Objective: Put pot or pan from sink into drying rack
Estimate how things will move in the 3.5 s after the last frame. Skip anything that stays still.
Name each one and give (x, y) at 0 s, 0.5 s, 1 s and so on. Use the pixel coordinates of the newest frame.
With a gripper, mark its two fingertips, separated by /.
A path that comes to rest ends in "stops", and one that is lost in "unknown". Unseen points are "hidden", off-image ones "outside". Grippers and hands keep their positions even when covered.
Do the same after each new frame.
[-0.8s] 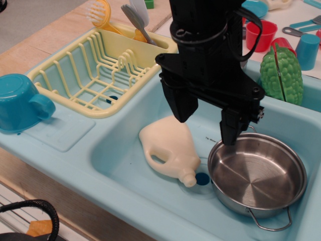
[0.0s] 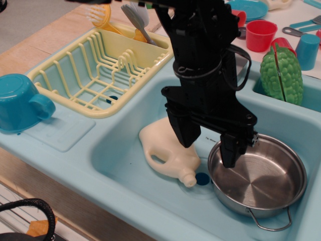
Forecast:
steel pot: (257, 176) (257, 177) (254, 179) (249, 182) (220, 143) (175, 95) (131, 58) (100, 48)
black robot gripper: (188, 146)/(228, 166) (196, 145)/(227, 161) (204, 150)/(221, 158) (208, 153)/(214, 156) (183, 111)/(189, 114) (141, 65)/(147, 68) (99, 33)/(104, 36) (70, 27)/(76, 29)

